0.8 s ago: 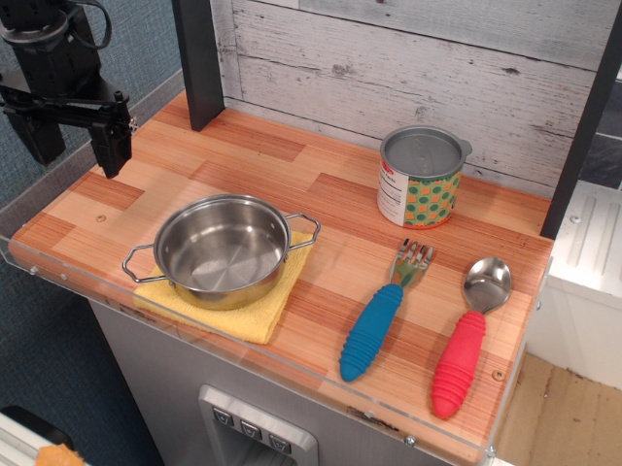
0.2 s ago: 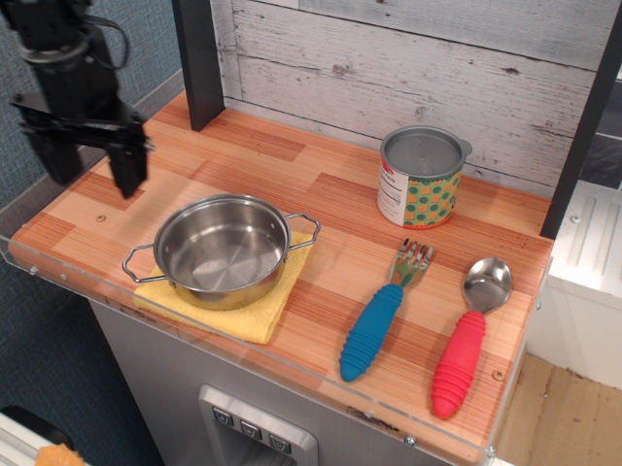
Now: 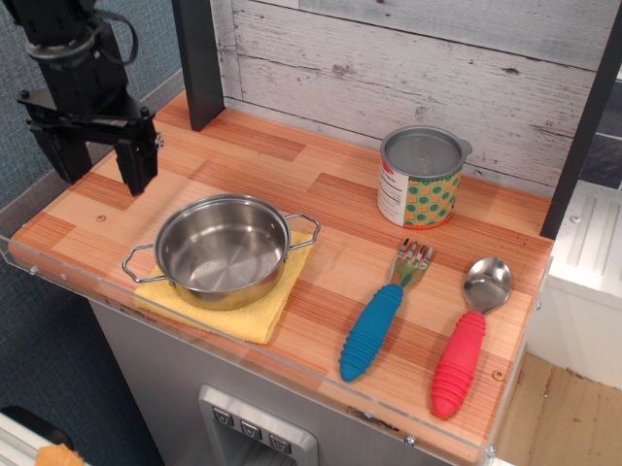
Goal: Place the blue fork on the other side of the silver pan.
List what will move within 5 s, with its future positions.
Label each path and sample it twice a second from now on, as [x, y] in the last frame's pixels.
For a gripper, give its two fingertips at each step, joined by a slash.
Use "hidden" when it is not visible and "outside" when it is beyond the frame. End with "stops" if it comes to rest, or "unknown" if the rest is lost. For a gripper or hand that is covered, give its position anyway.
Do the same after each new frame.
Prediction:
blue-handled fork: [385, 310] [385, 310] [385, 310] [385, 310] [385, 310] [385, 310] [383, 310] [375, 302] [347, 258] [283, 214] [200, 180]
black robot gripper: [74, 181]/[138, 193] [148, 186]/[216, 202] [218, 201]/[289, 223] [278, 249]/[355, 274] [316, 296]/[393, 323] [327, 306]/[402, 334] [340, 313]/[402, 337] [346, 309]/[385, 324] [319, 270]/[358, 284] [256, 227]/[293, 239] [175, 192]/[208, 204]

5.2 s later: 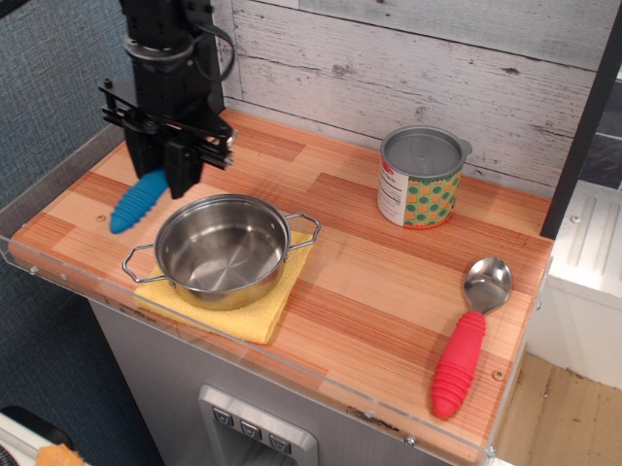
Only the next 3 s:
blue-handled fork: [169, 174] [154, 181] [139, 188] [137, 196] [140, 204] [139, 209] [139, 209]
black robot gripper: [147, 185]/[178, 197] [131, 191]/[161, 203] [116, 198]/[144, 208] [114, 204]/[141, 216] [114, 207]/[149, 223] [105, 197]/[158, 220] [103, 178]/[156, 200]

